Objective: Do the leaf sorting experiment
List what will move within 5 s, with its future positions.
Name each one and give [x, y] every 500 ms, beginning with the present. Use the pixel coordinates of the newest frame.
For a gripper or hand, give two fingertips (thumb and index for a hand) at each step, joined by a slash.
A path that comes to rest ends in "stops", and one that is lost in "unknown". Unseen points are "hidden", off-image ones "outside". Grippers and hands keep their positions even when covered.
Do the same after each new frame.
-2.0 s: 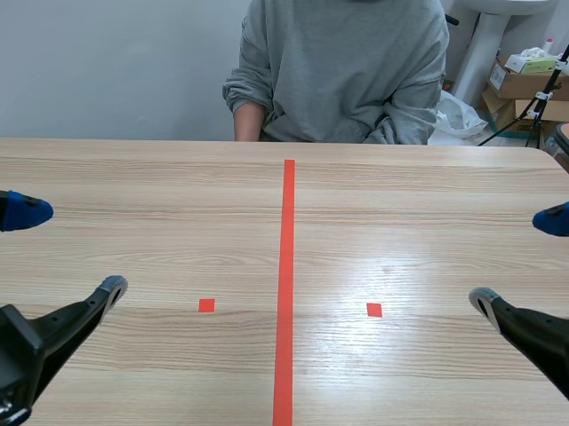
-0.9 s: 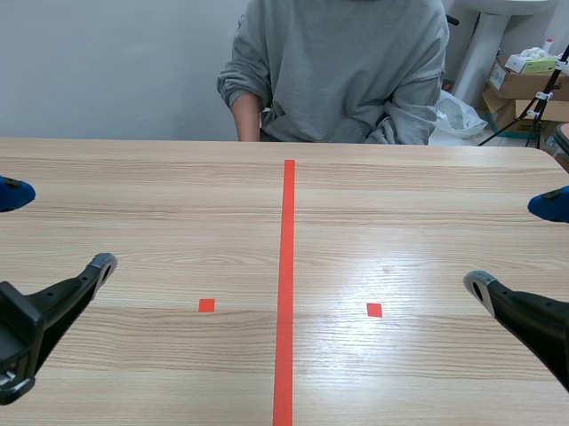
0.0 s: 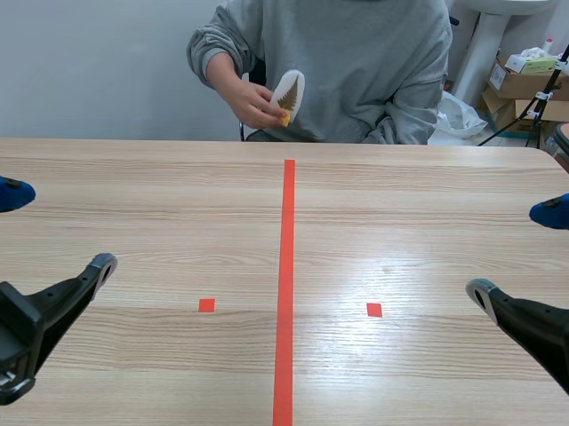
white fern tile with yellow brick: [286, 99] [288, 213] [288, 237] stops
human hand: [276, 99]/[286, 114] [275, 210]/[283, 250] [273, 233]/[284, 280] [265, 208]/[238, 241] outside outside outside outside outside outside outside
robot's left gripper: [33, 198]/[105, 252] [33, 198]/[105, 252] [33, 198]/[105, 252] [33, 198]/[105, 252] [33, 198]/[105, 252] [33, 198]/[105, 252] [34, 199]/[105, 252] [112, 225]/[157, 271] [217, 214]/[244, 253] [281, 209]/[308, 244] [291, 227]/[297, 235]

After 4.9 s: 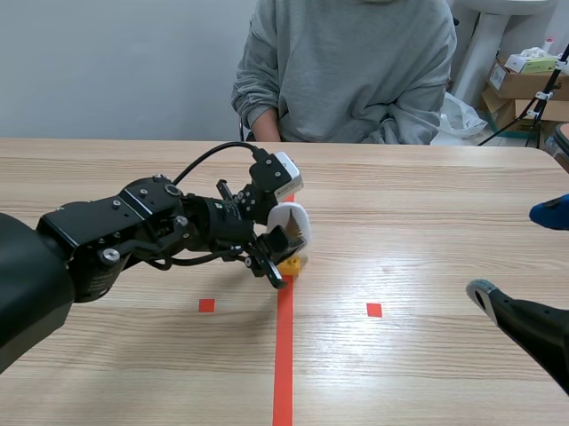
white fern tile with yellow brick: [288, 237] [289, 239] [255, 220] [118, 188] [63, 185] [48, 200] [56, 213] stops
robot's left gripper: [292, 224]/[303, 239] [295, 230]/[295, 230] [262, 212]/[262, 212] [117, 180]/[118, 181] [34, 163]/[35, 163] [37, 190]/[38, 190] [54, 205]/[55, 205] [11, 196]/[76, 202] [38, 148]/[114, 191] [71, 196]/[152, 251] [73, 219]/[152, 274]
robot's right gripper: [465, 278]/[529, 211] [465, 278]/[529, 211] [465, 275]/[529, 208] [465, 270]/[529, 203] [465, 270]/[529, 203] [465, 270]/[529, 203] [465, 270]/[529, 203] [465, 271]/[529, 204] [465, 273]/[530, 206] [468, 262]/[544, 195] [468, 271]/[543, 202]

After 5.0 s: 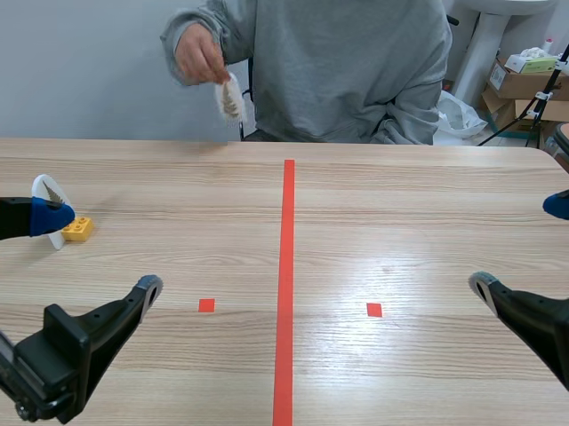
white fern tile with red brick: [230, 99] [271, 199] [289, 243] stops
human hand: [220, 77]/[227, 80] [262, 169]/[272, 175] [277, 207]/[289, 216] outside outside outside outside outside outside outside outside
robot's left gripper: [73, 219]/[152, 274] [73, 220]/[152, 274] [73, 220]/[152, 274] [73, 220]/[152, 274] [72, 222]/[151, 276] [72, 222]/[151, 276] [72, 222]/[151, 276] [74, 216]/[152, 272] [118, 226]/[167, 278] [210, 226]/[246, 272] [251, 234]/[290, 276]

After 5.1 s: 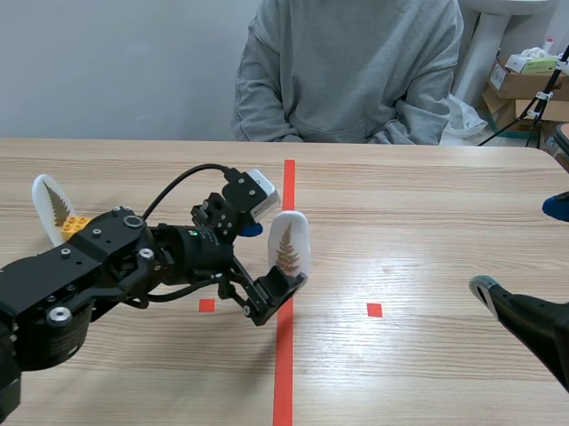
white fern tile with red brick: [289, 244] [290, 247] [291, 249] [263, 248] [119, 232] [22, 239] [18, 246] [22, 252] [22, 253] [22, 253] hidden
robot's left gripper: [263, 233]/[302, 274] [286, 237]/[311, 263] [298, 248]/[299, 249] [298, 239]/[299, 239] [140, 227]/[141, 228] [12, 240]/[13, 241] [16, 242]/[18, 242] outside/[50, 242] outside/[32, 207] [70, 227]/[134, 266] [148, 251]/[214, 299]
robot's right gripper: [468, 274]/[542, 204] [468, 274]/[542, 204] [468, 274]/[542, 204] [468, 274]/[542, 204] [470, 263]/[544, 193] stops

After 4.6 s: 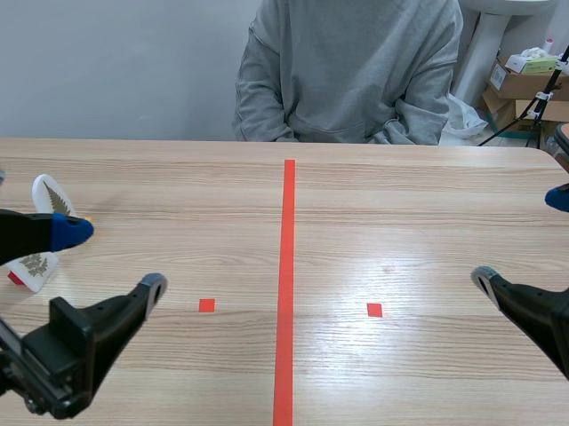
human hand: outside outside outside [309, 237]/[270, 248] [317, 212]/[272, 211] [318, 164]/[291, 165] outside outside outside outside outside
robot's left gripper: [94, 234]/[157, 274] [148, 251]/[214, 299] [148, 251]/[214, 298] [148, 251]/[214, 299] [148, 251]/[214, 299] [148, 251]/[214, 299] [148, 251]/[214, 299] [148, 251]/[214, 299] [148, 251]/[214, 299] [147, 252]/[213, 301] [151, 266]/[203, 315]

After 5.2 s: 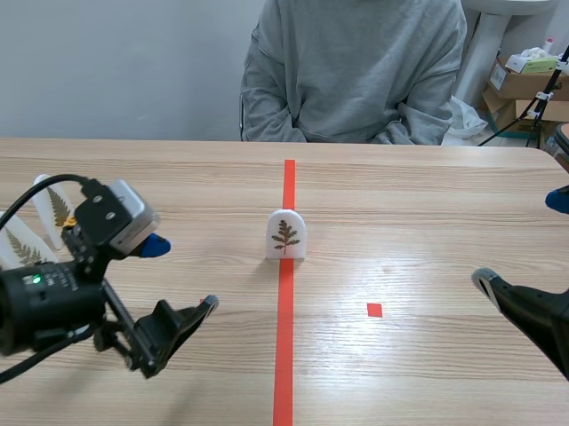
white oak leaf tile: [286, 235] [286, 235] [286, 235] [286, 235] [288, 237] [276, 239] [207, 230] [121, 241] [68, 258] [60, 264] [60, 264]
robot's left gripper: [169, 254]/[211, 299] [230, 216]/[261, 255] [278, 214]/[310, 252] [273, 226]/[303, 265] [289, 236]/[295, 243] [292, 239]/[293, 239] [239, 204]/[239, 204] [108, 250]/[109, 251] [71, 262]/[72, 262] [53, 265]/[61, 264] [27, 270]/[82, 266]

